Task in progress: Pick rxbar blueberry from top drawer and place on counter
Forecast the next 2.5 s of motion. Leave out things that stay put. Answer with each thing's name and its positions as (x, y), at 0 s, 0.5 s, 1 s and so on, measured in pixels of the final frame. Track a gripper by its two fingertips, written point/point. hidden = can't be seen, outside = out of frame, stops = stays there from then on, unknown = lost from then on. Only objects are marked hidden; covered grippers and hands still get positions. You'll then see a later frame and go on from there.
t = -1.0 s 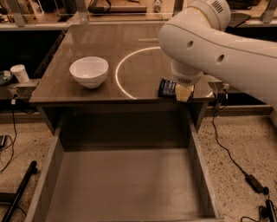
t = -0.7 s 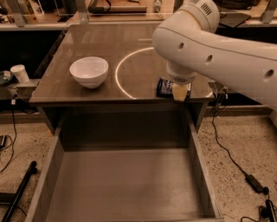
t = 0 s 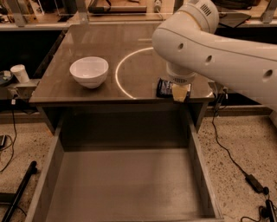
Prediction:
robot gripper with yellow fingers: (178, 101)/(177, 90) (178, 104)/(177, 87) (176, 112)/(177, 78) (177, 111)/(177, 78) (178, 109)/(179, 77) (186, 102)/(186, 71)

